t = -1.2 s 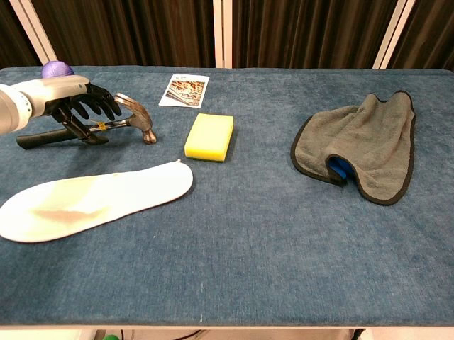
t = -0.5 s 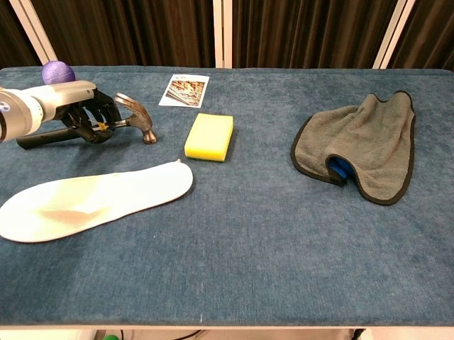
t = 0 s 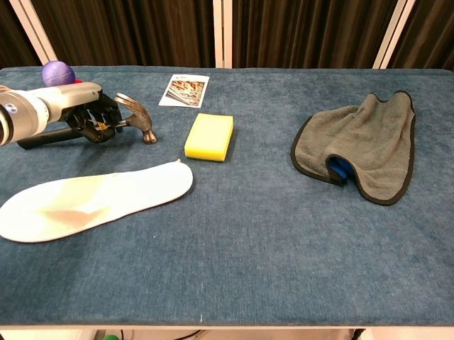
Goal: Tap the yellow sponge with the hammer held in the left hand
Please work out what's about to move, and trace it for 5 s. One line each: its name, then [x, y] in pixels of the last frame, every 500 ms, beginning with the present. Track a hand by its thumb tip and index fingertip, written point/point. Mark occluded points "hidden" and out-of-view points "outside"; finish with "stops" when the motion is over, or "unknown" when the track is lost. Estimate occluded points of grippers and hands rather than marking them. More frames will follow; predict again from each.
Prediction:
claw hammer with black handle: [89, 129] [89, 129] [90, 121] [98, 102] [119, 87] [139, 94] [146, 92] [146, 85] [143, 90] [92, 98] [78, 110]
left robot hand: [109, 137]/[113, 130] [108, 137]/[111, 133] [106, 135]/[110, 131] [111, 119]/[116, 116] [130, 104]/[135, 101] [148, 110]/[154, 108] [155, 108]/[160, 106] [154, 102]/[159, 99] [152, 109]/[158, 105] [101, 114]/[107, 110] [82, 125]/[90, 117]

